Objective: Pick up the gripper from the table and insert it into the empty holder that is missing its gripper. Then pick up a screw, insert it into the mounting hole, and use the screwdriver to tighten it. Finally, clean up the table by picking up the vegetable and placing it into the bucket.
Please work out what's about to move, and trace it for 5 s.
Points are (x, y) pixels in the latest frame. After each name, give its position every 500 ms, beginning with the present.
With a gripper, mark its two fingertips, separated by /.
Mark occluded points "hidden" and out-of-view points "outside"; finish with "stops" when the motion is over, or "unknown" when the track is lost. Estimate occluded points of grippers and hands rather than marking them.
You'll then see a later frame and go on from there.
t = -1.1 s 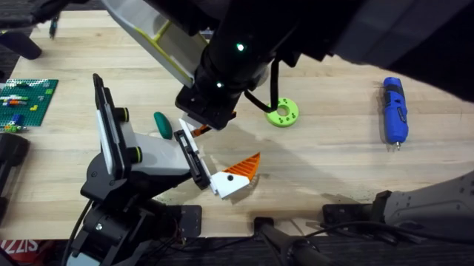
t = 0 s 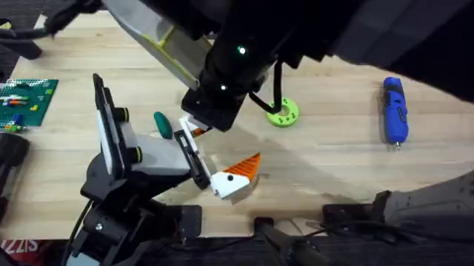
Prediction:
right gripper: (204, 120)/(215, 124) (204, 120)/(214, 124) (201, 120)/(211, 124) (200, 118)/(210, 122) (199, 116)/(209, 120) (196, 112)/(206, 116) (199, 115)/(209, 119) (200, 117)/(210, 120) (202, 119)/(213, 122) (203, 120)/(213, 124) (203, 123)/(213, 127)

